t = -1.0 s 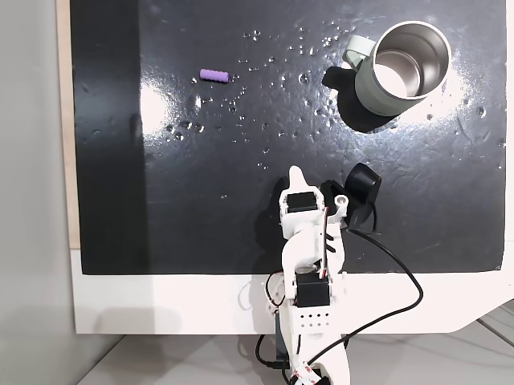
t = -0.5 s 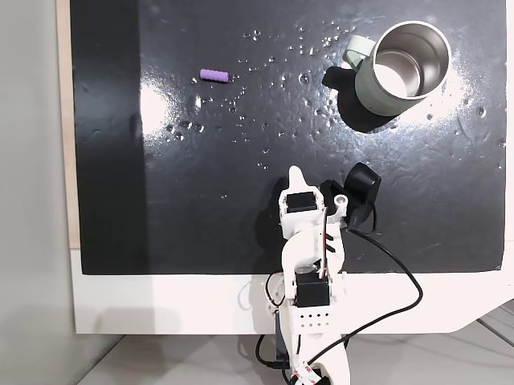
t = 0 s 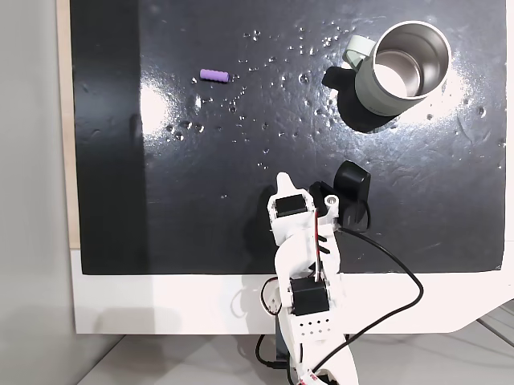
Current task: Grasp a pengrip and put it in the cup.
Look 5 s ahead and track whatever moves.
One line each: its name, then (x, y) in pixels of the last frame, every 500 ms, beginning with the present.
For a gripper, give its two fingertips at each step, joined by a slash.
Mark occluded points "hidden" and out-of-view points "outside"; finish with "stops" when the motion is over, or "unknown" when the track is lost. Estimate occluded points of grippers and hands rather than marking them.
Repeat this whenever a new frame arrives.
purple pen grip: (214, 75) (214, 75) (214, 75) (214, 75) (214, 75) hidden hidden hidden hidden hidden (396, 63)
gripper: (288, 173)/(288, 173) (272, 140)/(272, 140) (263, 101)/(263, 101) (260, 79)/(260, 79) (234, 85)/(234, 85) (220, 78)/(228, 47) (209, 90)/(215, 69) (225, 89)/(225, 88) (243, 71)/(243, 70) (352, 59)/(352, 58) (412, 58)/(412, 57)

